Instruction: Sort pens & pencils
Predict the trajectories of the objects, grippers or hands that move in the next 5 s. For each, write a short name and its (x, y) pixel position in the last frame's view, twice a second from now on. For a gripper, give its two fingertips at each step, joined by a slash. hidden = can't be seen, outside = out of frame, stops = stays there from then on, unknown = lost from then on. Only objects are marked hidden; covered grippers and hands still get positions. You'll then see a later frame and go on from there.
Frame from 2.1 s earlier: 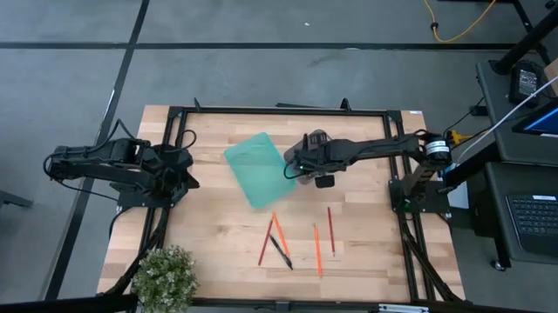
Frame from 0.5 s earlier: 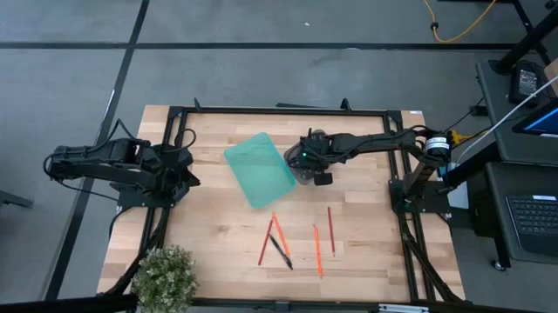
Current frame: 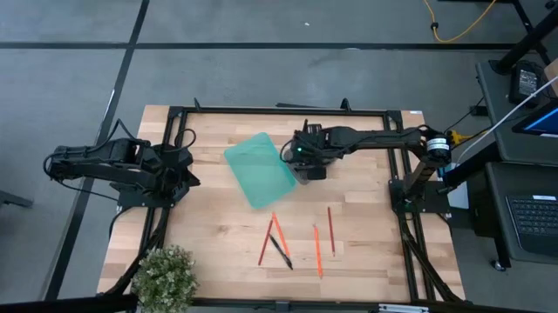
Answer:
red pencil: (266, 243) (266, 243) (266, 243) (266, 243) (266, 243) hidden hidden (255, 243) (241, 243) (235, 243) (235, 243)
orange mechanical pencil: (281, 235) (281, 235) (281, 235) (281, 235) (281, 235) (281, 235) (281, 235) (287, 222) (288, 213) (288, 212) hidden
robot's right gripper: (306, 156)/(306, 151) (284, 214)/(286, 209) (269, 253)/(273, 249) (273, 260)/(275, 257) (274, 259)/(276, 256) (270, 255)/(275, 250) (272, 254)/(277, 249) (273, 256)/(278, 251) (269, 260)/(273, 254) (267, 256)/(272, 251) (265, 249)/(270, 244)

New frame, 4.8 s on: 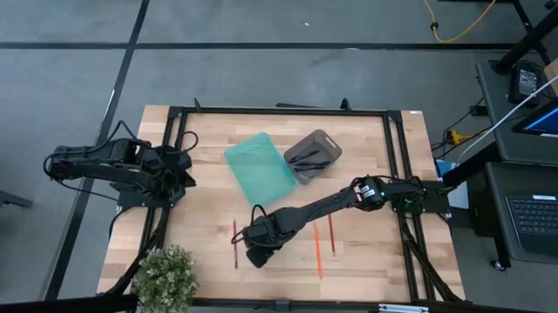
black pen: hidden hidden hidden (269, 237) (269, 237) (269, 237) (269, 237) (269, 237) (271, 237) (276, 240) (283, 245)
robot's right gripper: (266, 252)/(271, 248) (269, 249)/(274, 244) (265, 252)/(271, 248) (260, 245)/(267, 242) (259, 241)/(266, 239) (265, 237)/(272, 236) (265, 237)/(272, 235) (266, 239)/(272, 238) (270, 240)/(276, 239) (277, 240)/(278, 239) (281, 245)/(283, 244)

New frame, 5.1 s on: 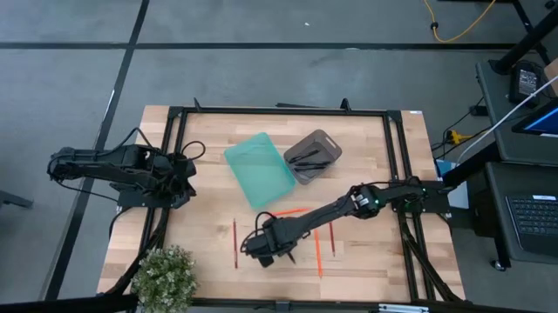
black pen: (284, 246) (296, 231) hidden (294, 144) hidden hidden hidden hidden hidden hidden (307, 158)
robot's left gripper: (195, 194)/(196, 196) (197, 196)/(197, 198) (197, 197)/(198, 199) (196, 200)/(196, 201) (200, 200)/(201, 202) (205, 199)/(205, 200) (207, 198)/(207, 200) (207, 198)/(207, 200) (207, 198)/(207, 199) (211, 200)/(211, 202) (221, 218)/(220, 220)
robot's right gripper: (284, 247)/(285, 246) (297, 233)/(298, 232) (290, 186)/(291, 185) (316, 157)/(317, 156) (326, 151)/(326, 150) (319, 152)/(319, 150) (313, 153)/(313, 151) (316, 161)/(316, 159) (312, 160)/(312, 155) (308, 157)/(308, 152) (307, 191)/(309, 187)

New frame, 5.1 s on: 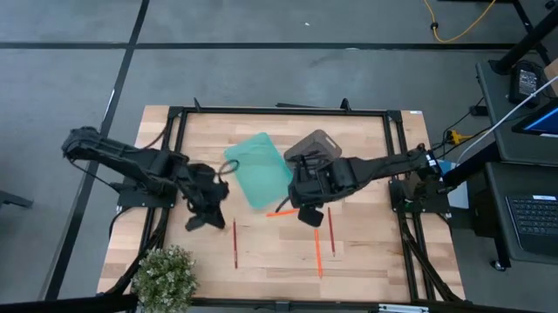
robot's left gripper: (224, 227)/(223, 229) (234, 240)/(232, 243) (235, 219)/(234, 222) (229, 209)/(229, 212) (228, 203)/(228, 206) (230, 198)/(230, 202) (207, 193)/(209, 195) (223, 212)/(225, 214) (238, 219)/(240, 220) (244, 224)/(246, 225) (238, 240)/(244, 242)
robot's right gripper: (309, 195)/(311, 191) (318, 195)/(319, 190) (320, 202)/(322, 197) (319, 201)/(321, 196) (320, 206)/(322, 202) (320, 199)/(321, 194) (340, 171)/(342, 167) (357, 176)/(360, 173) stops

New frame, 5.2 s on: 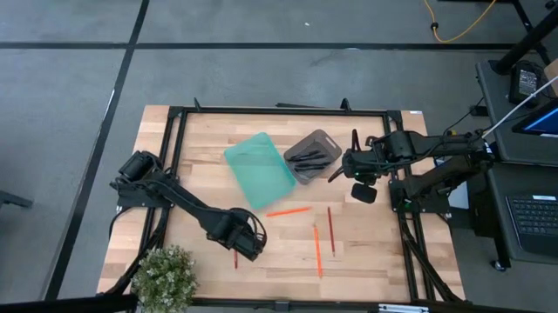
red pencil: (235, 243) (235, 243) (235, 243) (237, 243) (238, 243) (239, 243) (235, 244) (219, 247) (208, 250) stops
robot's left gripper: (240, 241)/(246, 242) (237, 241)/(243, 243) (233, 240)/(240, 241) (233, 244)/(240, 245) (236, 245)/(239, 245) (237, 245)/(238, 245) (233, 242)/(233, 242) (232, 237)/(232, 237) (208, 245)/(211, 245) (209, 250)/(215, 251) (204, 249)/(210, 250)

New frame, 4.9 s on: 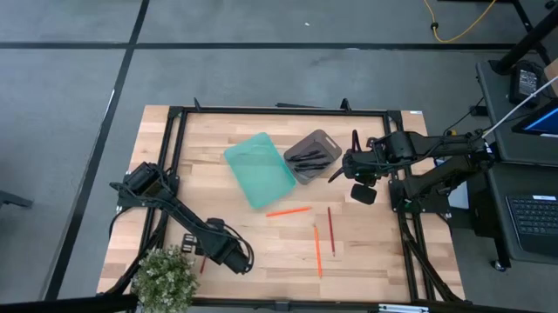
red pencil: (208, 250) (208, 250) (209, 250) hidden (247, 256) (247, 255) (246, 254) (248, 246) (251, 231) (256, 192) (260, 169)
robot's left gripper: (205, 249)/(211, 250) (204, 252)/(210, 252) (212, 249)/(214, 250) (234, 254)/(237, 255) (245, 256)/(247, 256) (243, 254)/(244, 254) (243, 253)/(244, 253) (248, 244)/(249, 245) (247, 238)/(248, 239) (255, 196)/(257, 197) (257, 170)/(258, 170)

